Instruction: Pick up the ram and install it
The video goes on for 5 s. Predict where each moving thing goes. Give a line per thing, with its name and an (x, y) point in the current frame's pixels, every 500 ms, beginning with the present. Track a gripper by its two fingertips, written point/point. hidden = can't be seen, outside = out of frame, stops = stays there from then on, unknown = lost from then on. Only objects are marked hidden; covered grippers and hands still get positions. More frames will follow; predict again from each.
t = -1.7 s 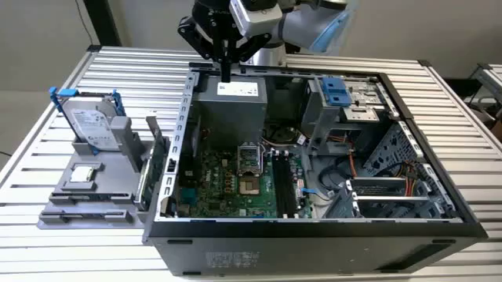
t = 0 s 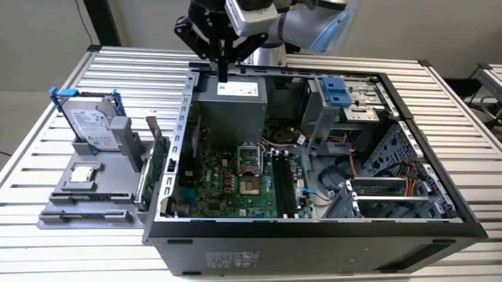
gripper: (223, 80)/(223, 80) (218, 79)/(218, 79) (213, 79)/(213, 79) (207, 79)/(207, 79) (201, 79)/(201, 79) (196, 79)/(196, 79) (192, 79)/(192, 79) (190, 79)/(190, 79) (187, 78)/(187, 78) (184, 78)/(184, 78) (181, 78)/(181, 78)

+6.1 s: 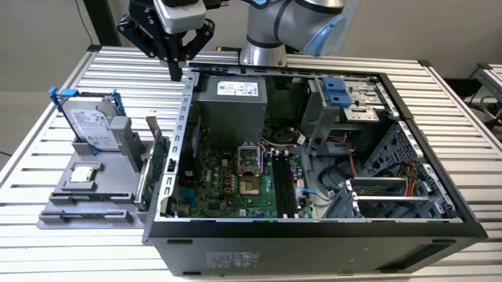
gripper: (178, 78)/(178, 78) (176, 78)/(176, 78) (175, 78)/(175, 78) (173, 78)/(173, 78) (170, 78)/(170, 78) (164, 78)/(164, 78) (156, 78)/(156, 78) (149, 77)/(149, 77) (142, 77)/(142, 77) (136, 77)/(136, 77) (130, 77)/(130, 77)

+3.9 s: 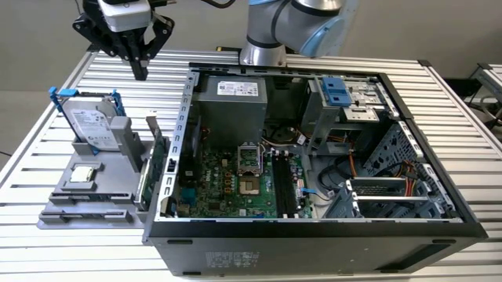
gripper: (143, 77)/(143, 77) (137, 77)/(137, 77) (131, 77)/(131, 77) (127, 77)/(127, 77) (125, 76)/(125, 76) (123, 76)/(123, 76) (121, 76)/(121, 76) (118, 76)/(118, 76) (114, 76)/(114, 76) (106, 76)/(106, 76) (97, 76)/(97, 76)

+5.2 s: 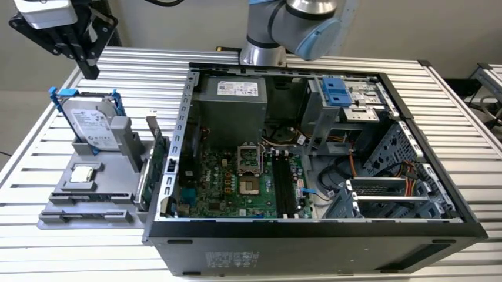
gripper: (94, 76)/(94, 76) (85, 75)/(85, 75) (77, 75)/(77, 75) (73, 75)/(73, 75) (71, 78)/(71, 78) (67, 85)/(67, 85) (62, 95)/(62, 95) (56, 108)/(56, 108) (50, 121)/(50, 121) (44, 134)/(44, 134) (43, 136)/(43, 136)

